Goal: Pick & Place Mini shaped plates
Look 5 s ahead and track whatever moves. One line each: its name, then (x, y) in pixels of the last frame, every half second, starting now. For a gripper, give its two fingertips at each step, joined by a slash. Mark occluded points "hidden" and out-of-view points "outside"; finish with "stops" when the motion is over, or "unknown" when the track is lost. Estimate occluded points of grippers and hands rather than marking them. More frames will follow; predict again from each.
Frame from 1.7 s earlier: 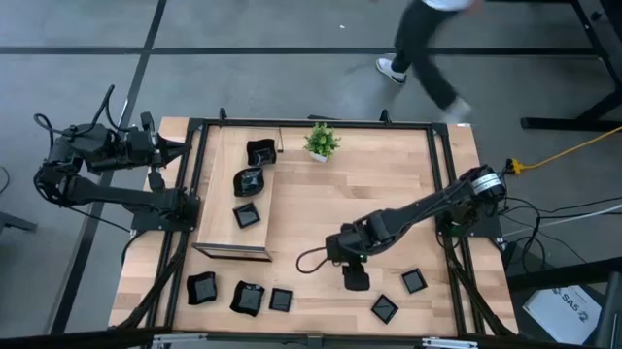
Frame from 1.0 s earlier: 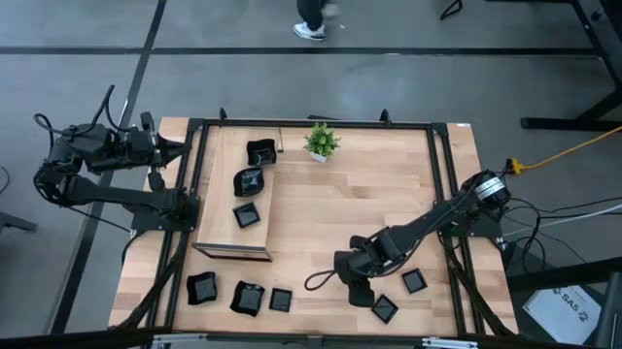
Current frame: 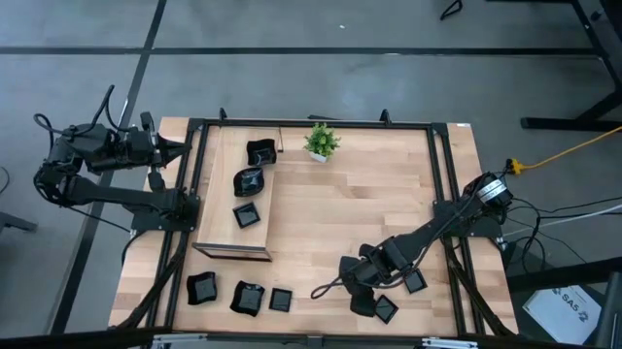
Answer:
robot's right gripper: (355, 295)/(357, 283) (363, 307)/(366, 295) (372, 318)/(376, 306) (381, 319)/(386, 308) (377, 327)/(382, 316) (378, 329)/(384, 318) (380, 323)/(386, 312) (382, 315)/(387, 306) (382, 308)/(382, 307) (369, 297)/(369, 297) (355, 281)/(355, 281)

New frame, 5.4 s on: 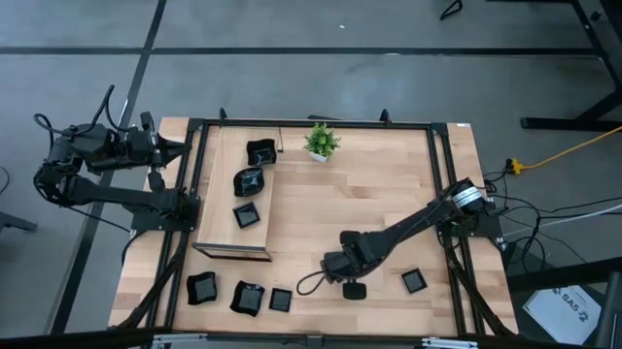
small black square plate: hidden hidden (314, 249) (290, 236) (266, 228) (253, 221) (252, 219) (250, 216) stops
robot's right gripper: (347, 270)/(347, 269) (338, 263)/(338, 263) (325, 253)/(325, 253) (296, 239)/(296, 238) (275, 232)/(275, 232) (259, 224)/(259, 223) (253, 217)/(253, 216) (256, 213)/(256, 213) (258, 214)/(258, 214) (257, 218)/(257, 210) (256, 229)/(255, 217)

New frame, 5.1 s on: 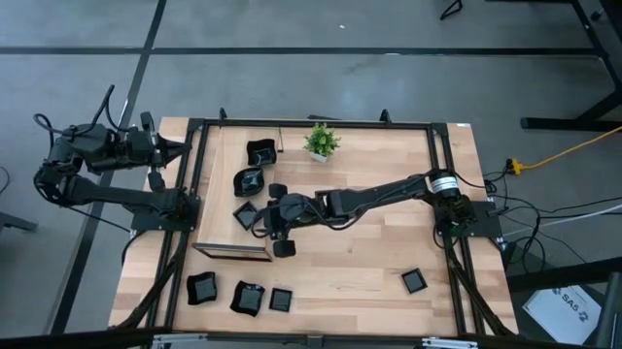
robot's right gripper: (256, 229)/(255, 217) (272, 258)/(269, 246) (302, 271)/(297, 260) (314, 280)/(309, 269) (321, 286)/(317, 275) (328, 297)/(324, 286) (347, 302)/(346, 291) (364, 306)/(365, 297) (389, 298)/(395, 290) (403, 289)/(410, 282) (402, 288)/(409, 280)

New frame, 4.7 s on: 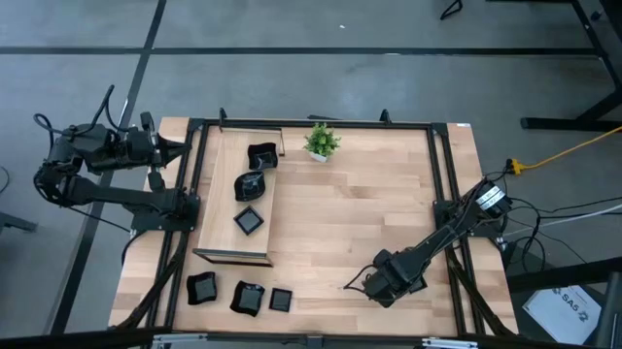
small black square plate: (414, 281) (414, 281) (414, 281) hidden hidden hidden hidden (305, 219) (274, 212) (258, 216) (251, 215)
robot's right gripper: (401, 287)/(408, 280) (404, 288)/(412, 281) (405, 289)/(412, 282) (408, 284)/(408, 283) (388, 277)/(388, 276) (360, 257)/(361, 257) (330, 241)/(330, 240) (308, 226)/(308, 226) (278, 219)/(278, 218) (263, 221)/(263, 221) (251, 221)/(251, 221)

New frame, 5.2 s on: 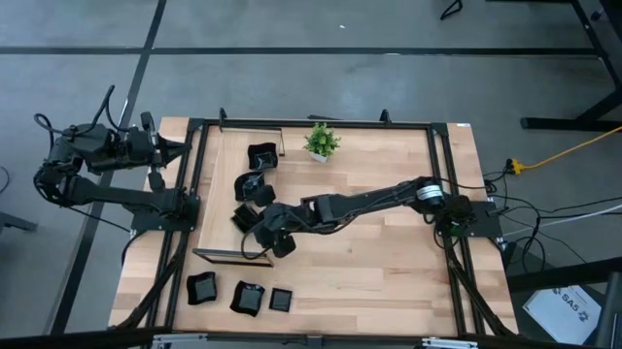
robot's right gripper: (252, 221)/(252, 221) (254, 218)/(254, 218) (255, 222)/(254, 221) (253, 227)/(252, 225) (254, 225)/(253, 222) (254, 231)/(250, 221) (251, 230)/(250, 227) (249, 233)/(248, 231) (249, 235)/(249, 235) (249, 238)/(247, 233) (245, 250)/(243, 245)

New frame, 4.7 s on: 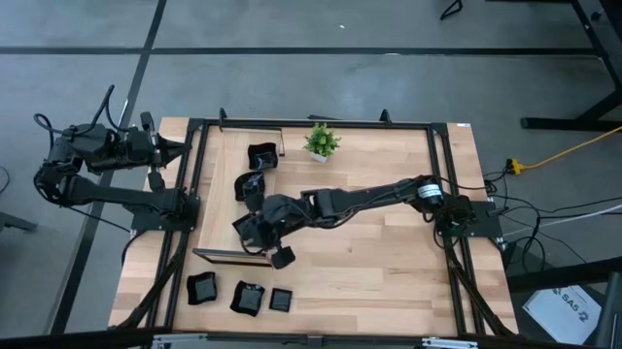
robot's left gripper: (193, 148)/(193, 148) (193, 148)/(193, 148) (193, 148)/(193, 148) (193, 148)/(193, 148) (198, 150)/(198, 150) (240, 202)/(240, 203) (234, 242)/(234, 242) (231, 240)/(231, 240) (237, 231)/(237, 231) (240, 225)/(240, 225) (241, 223)/(241, 224)
robot's right gripper: (247, 245)/(243, 238) (261, 253)/(259, 250) (295, 261)/(295, 260) (323, 263)/(322, 263) (337, 238)/(336, 236) (337, 237)/(336, 235) (337, 236)/(337, 233) (337, 236)/(337, 233) (337, 236)/(337, 233) (334, 232)/(334, 230) (297, 216)/(297, 214)

